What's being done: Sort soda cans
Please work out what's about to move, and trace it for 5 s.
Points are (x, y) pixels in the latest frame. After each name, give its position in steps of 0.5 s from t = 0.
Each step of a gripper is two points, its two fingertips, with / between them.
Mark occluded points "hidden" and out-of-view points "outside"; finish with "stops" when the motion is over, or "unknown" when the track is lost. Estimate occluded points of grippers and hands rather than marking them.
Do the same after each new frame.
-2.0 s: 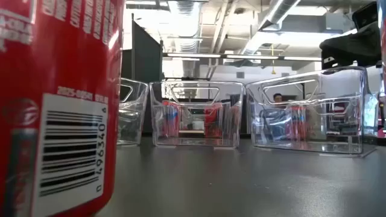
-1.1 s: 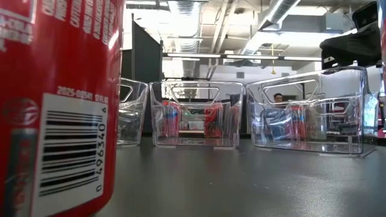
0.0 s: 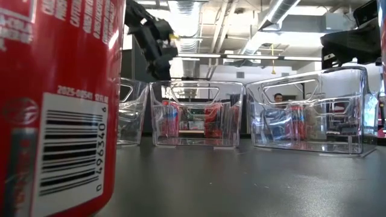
left gripper: (163, 86)/(171, 83) (163, 101)/(174, 99) (165, 102)/(176, 101) (167, 103)/(178, 102) (168, 103)/(178, 102) (167, 102)/(178, 101) (167, 103)/(178, 101) (167, 103)/(178, 102) (168, 103)/(179, 102) (166, 106)/(177, 106) (166, 109)/(177, 109)

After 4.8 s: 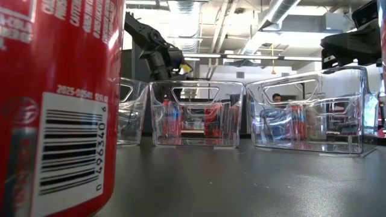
red Fanta can: (171, 118) (171, 118) (171, 118) (171, 118) (171, 114) (171, 105) (170, 83) (175, 78) (179, 72) (182, 71) (179, 86)
left gripper: (165, 108)/(176, 108) (167, 110)/(177, 110) (168, 110)/(177, 110) (168, 110)/(177, 110) (168, 106)/(178, 106) (168, 98)/(179, 98) (169, 77)/(181, 78) (173, 71)/(185, 72) (176, 66)/(189, 66) (179, 65)/(191, 64) (176, 80)/(189, 80)

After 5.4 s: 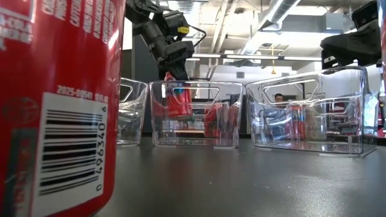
red Fanta can: (179, 95) (180, 113) stops
left gripper: (176, 88)/(188, 89) (180, 108)/(192, 110) (179, 108)/(192, 110) (180, 105)/(193, 106) (184, 95)/(196, 95) (192, 86)/(200, 83) (192, 60)/(199, 54) (187, 25)/(193, 16) (176, 24)/(183, 14) (166, 30)/(172, 20) (149, 29)/(156, 20)
right gripper: (320, 43)/(324, 42) (320, 43)/(324, 42) (320, 44)/(324, 42) (320, 45)/(324, 42) (320, 45)/(324, 42) (320, 45)/(324, 42) (316, 35)/(322, 32) (311, 19)/(319, 15) (298, 7)/(310, 4) (276, 16)/(287, 20) (280, 43)/(292, 46)

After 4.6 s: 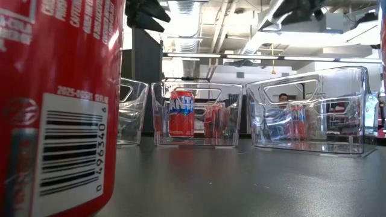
left gripper: (164, 31)/(170, 21) (145, 29)/(153, 19) (145, 30)/(153, 22) (146, 32)/(153, 25) (147, 35)/(152, 28) (147, 39)/(152, 32) (148, 41)/(152, 33) (148, 42)/(151, 34) (147, 42)/(150, 35) (147, 44)/(149, 36) (146, 46)/(148, 38)
right gripper: (271, 19)/(282, 24) (282, 49)/(295, 52) (287, 66)/(305, 67) (293, 82)/(316, 82) (298, 95)/(325, 94) (301, 96)/(327, 95) (302, 98)/(328, 96) stops

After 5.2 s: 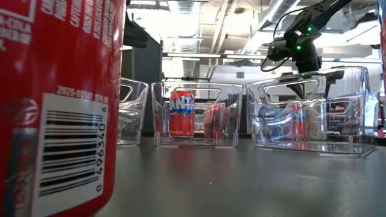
slim white Celsius can: (316, 117) (316, 117) (316, 117) (316, 117) (316, 117) (316, 117) (316, 117) (316, 115) (315, 101) (313, 83) (303, 64)
right gripper: (303, 100)/(326, 98) (305, 100)/(328, 99) (307, 100)/(331, 100) (307, 100)/(328, 99) (308, 100)/(327, 99) (307, 100)/(325, 99) (305, 100)/(324, 99) (304, 100)/(323, 98) (302, 87)/(322, 85) (300, 72)/(320, 69) (291, 52)/(311, 48)

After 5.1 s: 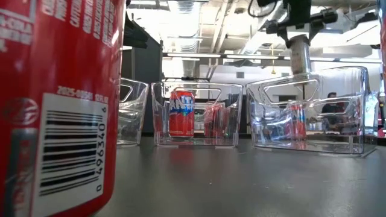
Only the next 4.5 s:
slim white Celsius can: (300, 60) (285, 48) (282, 36) (305, 68) (309, 99) (305, 104) (303, 106) stops
right gripper: (288, 48)/(309, 44) (273, 34)/(294, 33) (271, 17)/(294, 20) (290, 46)/(317, 46) (294, 76)/(321, 75) (290, 83)/(318, 83) (288, 86)/(317, 86) (286, 89)/(314, 90) (286, 90)/(316, 91) (285, 90)/(318, 91)

